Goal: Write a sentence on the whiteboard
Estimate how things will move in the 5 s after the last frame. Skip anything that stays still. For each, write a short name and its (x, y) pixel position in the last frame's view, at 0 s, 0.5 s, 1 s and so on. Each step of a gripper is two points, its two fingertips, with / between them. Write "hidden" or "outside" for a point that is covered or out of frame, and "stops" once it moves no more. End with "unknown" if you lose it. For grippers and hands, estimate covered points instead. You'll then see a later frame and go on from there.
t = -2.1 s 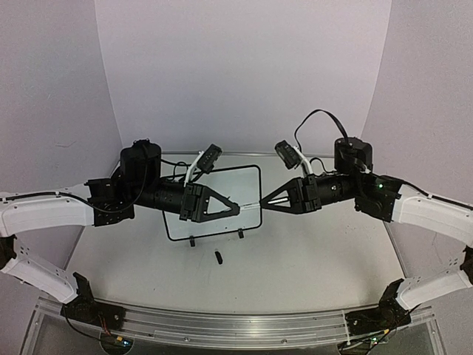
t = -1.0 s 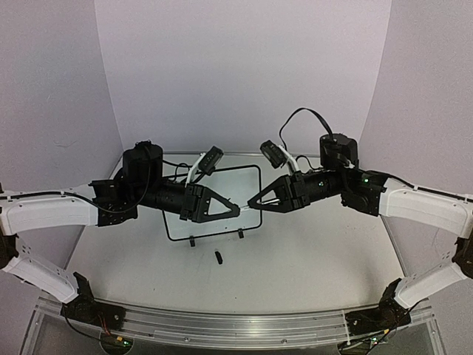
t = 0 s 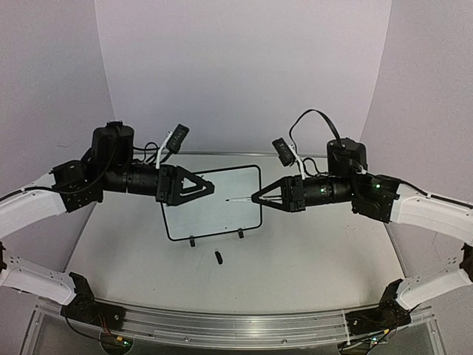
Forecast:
white marker pen: (254, 199) (240, 210) (215, 213) (193, 198) (184, 195) (179, 191) (178, 191) (181, 189) (186, 185) (184, 185) (181, 187)
left gripper: (214, 189)/(212, 184) (165, 180)/(164, 178) (162, 188)/(161, 185) (162, 191)/(161, 187) (161, 192)/(160, 188) (160, 193)/(159, 189) (160, 194)/(159, 190) (161, 193)/(160, 189) (164, 191)/(163, 187) stops
right gripper: (252, 200)/(252, 196) (236, 211)/(236, 208) (211, 214)/(211, 211) (190, 200)/(190, 197) (181, 196)/(182, 193) (176, 192)/(177, 189) (176, 192)/(176, 189) (179, 190)/(179, 187) (183, 186)/(183, 183) (182, 186)/(182, 183) (179, 187)/(179, 184)

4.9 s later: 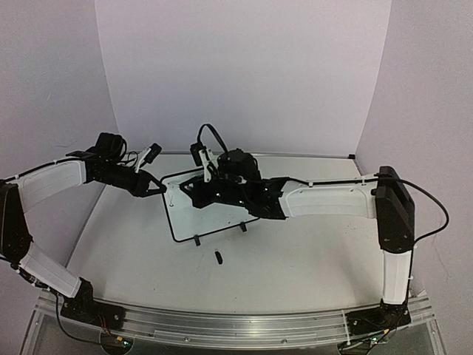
white marker pen: (182, 186) (180, 188) (182, 195) (187, 199) (187, 191) (186, 190) (186, 192) (186, 196) (185, 203) (185, 202) (189, 208)
right gripper: (180, 187)/(180, 184) (178, 189)/(178, 186) (180, 197)/(180, 194) (185, 201)/(185, 198) (186, 193)/(186, 190) (184, 192)/(184, 189) (184, 193)/(184, 190) (184, 198)/(184, 195) (183, 204)/(183, 201) (183, 203)/(183, 200) (186, 210)/(187, 207)

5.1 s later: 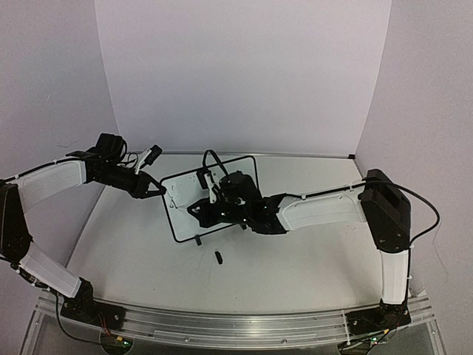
white marker pen: (189, 209) (189, 209) (187, 197) (185, 199) (185, 197) (184, 197) (185, 196) (187, 190) (191, 194) stops
right gripper: (187, 211)/(188, 208) (187, 210)/(188, 207) (185, 199)/(185, 196) (183, 200)/(183, 197) (183, 199)/(183, 196) (183, 199)/(183, 196) (183, 198)/(184, 195) (184, 191)/(185, 188) (189, 195)/(189, 192) stops

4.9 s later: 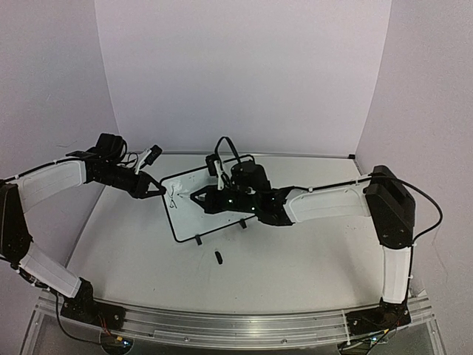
white marker pen: (192, 196) (193, 201) (196, 206) (195, 202) (197, 195) (197, 191) (198, 196) (198, 198) (200, 202) (202, 200) (202, 198)
right gripper: (190, 197)/(191, 195) (191, 202)/(192, 199) (194, 208)/(195, 205) (193, 204)/(194, 201) (195, 197)/(196, 194) (195, 192)/(196, 189) (196, 197)/(196, 194) (196, 199)/(197, 196) (197, 203)/(198, 200) (199, 202)/(200, 199) (200, 200)/(201, 197)

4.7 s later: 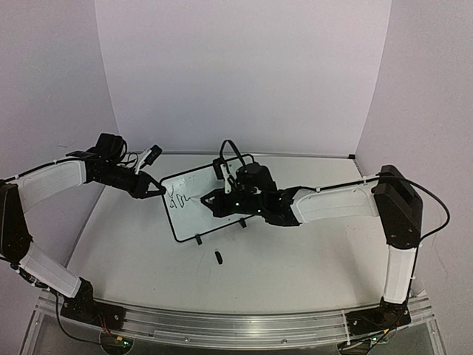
white marker pen: (202, 200) (202, 197) (202, 198) (203, 199) (204, 201) (208, 198) (217, 187) (214, 182) (206, 181) (205, 184) (205, 186)
right gripper: (200, 201)/(201, 198) (200, 198)/(200, 195) (200, 199)/(201, 196) (201, 200)/(201, 198) (202, 203)/(203, 200) (206, 200)/(206, 197) (214, 189)/(215, 186) (212, 184)/(212, 181) (204, 182)/(204, 179) (202, 186)/(203, 183) (203, 187)/(203, 184)

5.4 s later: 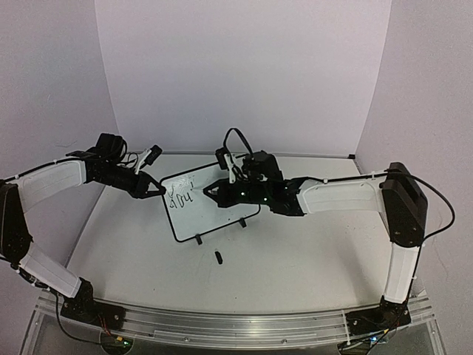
white marker pen: (205, 191) (212, 191) (212, 190) (210, 191) (212, 194) (212, 195) (212, 193) (214, 190) (216, 188) (219, 190) (219, 192)
right gripper: (203, 192)/(203, 189) (210, 192)/(210, 189) (210, 192)/(210, 189) (208, 193)/(209, 189) (209, 196)/(210, 193) (210, 196)/(210, 193) (210, 194)/(211, 191) (212, 192)/(213, 189) (215, 189)/(215, 186) (217, 191)/(217, 188) (217, 193)/(217, 190)

